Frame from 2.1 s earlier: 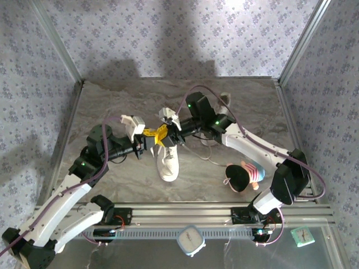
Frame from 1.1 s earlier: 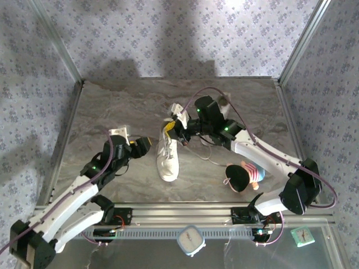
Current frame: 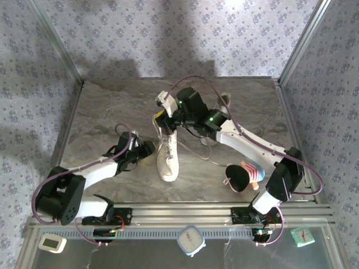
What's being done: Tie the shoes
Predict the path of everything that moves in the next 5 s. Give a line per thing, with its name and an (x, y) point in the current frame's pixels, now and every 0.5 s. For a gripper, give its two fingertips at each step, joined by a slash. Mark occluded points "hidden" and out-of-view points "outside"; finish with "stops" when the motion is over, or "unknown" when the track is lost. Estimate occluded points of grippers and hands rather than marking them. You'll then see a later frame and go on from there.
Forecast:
robot's left gripper: (145, 152)/(153, 147) (150, 152)/(158, 147) (157, 147)/(158, 146) (153, 142)/(153, 142) (154, 150)/(159, 150) (157, 147)/(163, 147) (160, 147)/(160, 147) (159, 144)/(159, 144) (156, 146)/(156, 146) (156, 142)/(156, 142) (153, 140)/(153, 140)
robot's right gripper: (155, 119)/(155, 119) (156, 118)/(156, 118) (156, 118)/(156, 118) (157, 117)/(157, 117) (157, 117)/(157, 117) (157, 117)/(157, 117) (157, 117)/(157, 117) (156, 113)/(156, 113) (157, 112)/(157, 112) (157, 119)/(157, 119) (158, 122)/(158, 122)

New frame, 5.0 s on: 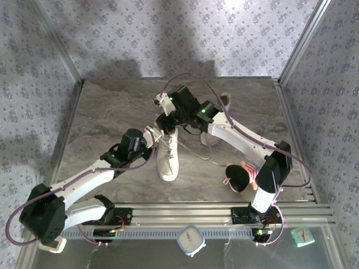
robot's left gripper: (153, 139)/(153, 139) (153, 138)/(153, 138) (154, 137)/(154, 137) (156, 135)/(156, 135) (160, 131)/(160, 131) (160, 131)/(160, 132) (160, 131)/(160, 131) (160, 132)/(160, 132) (153, 129)/(161, 134) (141, 143)/(150, 143) (149, 145)/(156, 143)
robot's right gripper: (158, 123)/(158, 123) (160, 127)/(160, 127) (162, 132)/(165, 131) (170, 133)/(175, 130) (161, 140)/(165, 133) (160, 142)/(163, 137) (162, 140)/(166, 135) (160, 140)/(162, 138) (168, 132)/(168, 131) (175, 126)/(175, 126) (175, 127)/(175, 127)

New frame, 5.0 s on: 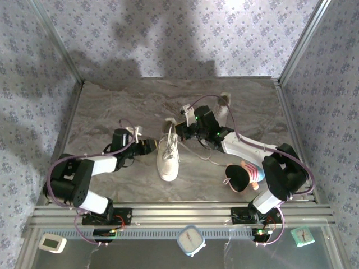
robot's left gripper: (149, 145)/(156, 143) (155, 145)/(161, 143) (159, 142)/(160, 142) (153, 140)/(153, 140) (145, 144)/(145, 144) (140, 147)/(140, 147) (140, 148)/(140, 148) (140, 148)/(140, 148) (141, 148)/(141, 148) (138, 146)/(138, 146) (127, 142)/(127, 142)
robot's right gripper: (175, 127)/(175, 127) (175, 127)/(175, 127) (175, 127)/(175, 127) (175, 127)/(175, 127) (170, 128)/(170, 128) (171, 136)/(178, 131) (182, 147)/(187, 144) (175, 147)/(179, 143) (174, 146)/(176, 145) (184, 141)/(184, 141) (213, 133)/(213, 133)

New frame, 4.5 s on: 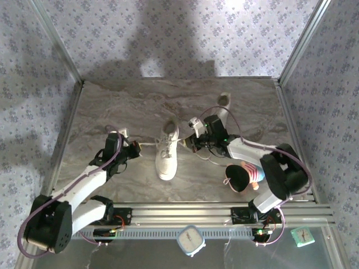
white shoelace: (165, 145) (168, 146) (168, 145) (164, 144) (161, 143) (158, 140) (157, 137) (155, 141) (158, 145) (161, 146) (164, 149)
robot's left gripper: (138, 146)/(138, 146) (127, 142)/(127, 142) (121, 135)/(121, 135) (129, 126)/(129, 126) (134, 127)/(134, 127) (135, 128)/(135, 128) (134, 131)/(134, 131) (132, 134)/(132, 134) (138, 127)/(138, 127) (150, 121)/(150, 121) (154, 120)/(154, 120)
robot's right gripper: (184, 141)/(184, 141) (213, 133)/(214, 133) (239, 134)/(239, 134) (214, 123)/(214, 123) (173, 111)/(173, 111) (162, 121)/(162, 121) (161, 87)/(161, 87) (149, 115)/(149, 115) (165, 136)/(165, 136) (164, 149)/(164, 149) (174, 143)/(181, 134)

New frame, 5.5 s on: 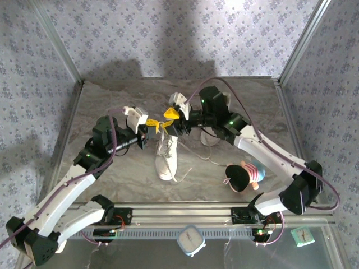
robot's left gripper: (158, 124)/(158, 124) (158, 124)/(158, 124) (141, 129)/(153, 131) (141, 149)/(150, 145) (147, 154)/(155, 148) (151, 160)/(156, 154) (156, 157)/(160, 152) (158, 151)/(158, 151) (157, 146)/(157, 146) (156, 144)/(156, 144) (154, 144)/(154, 144)
robot's right gripper: (161, 126)/(165, 116) (160, 128)/(160, 127) (173, 121)/(173, 121) (174, 127)/(174, 127) (172, 130)/(172, 129) (171, 130)/(171, 130) (171, 131)/(171, 131) (171, 132)/(171, 131) (171, 131)/(171, 131) (168, 130)/(168, 130) (164, 136)/(164, 136)

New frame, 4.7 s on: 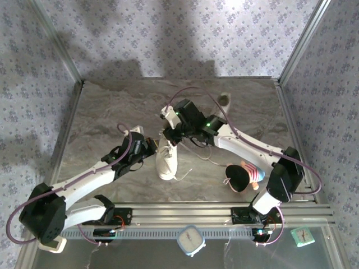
robot's left gripper: (154, 144)/(154, 144) (154, 144)/(154, 144) (153, 143)/(153, 143) (153, 144)/(153, 144) (154, 144)/(154, 144) (155, 144)/(155, 144) (157, 142)/(157, 142) (144, 148)/(149, 145) (145, 153)/(151, 149) (148, 152)/(153, 148) (149, 152)/(154, 148)
robot's right gripper: (165, 133)/(165, 133) (164, 140)/(164, 140) (163, 149)/(163, 149) (160, 146)/(160, 146) (162, 151)/(166, 147) (155, 154)/(160, 148) (156, 149)/(157, 148) (162, 142)/(162, 142) stops

